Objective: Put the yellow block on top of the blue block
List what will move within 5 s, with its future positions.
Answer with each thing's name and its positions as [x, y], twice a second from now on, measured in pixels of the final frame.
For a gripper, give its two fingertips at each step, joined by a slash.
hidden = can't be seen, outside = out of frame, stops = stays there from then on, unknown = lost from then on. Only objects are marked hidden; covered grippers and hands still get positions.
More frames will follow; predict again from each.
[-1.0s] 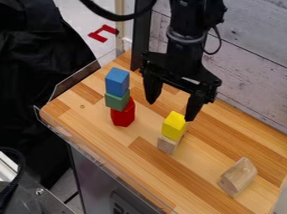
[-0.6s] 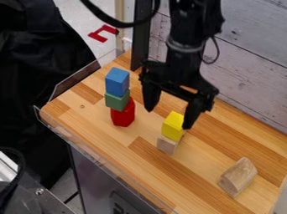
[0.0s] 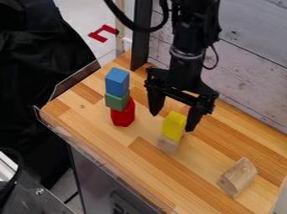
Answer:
yellow block: [174, 126] [174, 124] [172, 114] [171, 104] [160, 87] [135, 63] [122, 56] [114, 61] [112, 65] stops
black robot gripper: [154, 115]/[189, 131] [151, 117]/[184, 130] [153, 110]/[183, 122] [155, 104]/[181, 113] [145, 91]/[170, 97] [120, 67]/[146, 71] [107, 61]/[133, 65] [99, 64]/[124, 68] [95, 68]/[122, 71] [94, 68]/[122, 72] [92, 68]/[122, 73]

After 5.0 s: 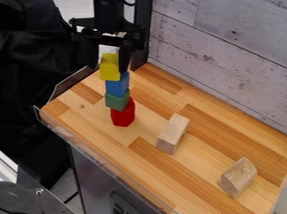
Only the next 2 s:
black robot gripper: [92, 68]/[122, 73] [92, 64]/[131, 71] [97, 36]/[141, 43] [132, 60]/[176, 73] [156, 100]/[196, 114]

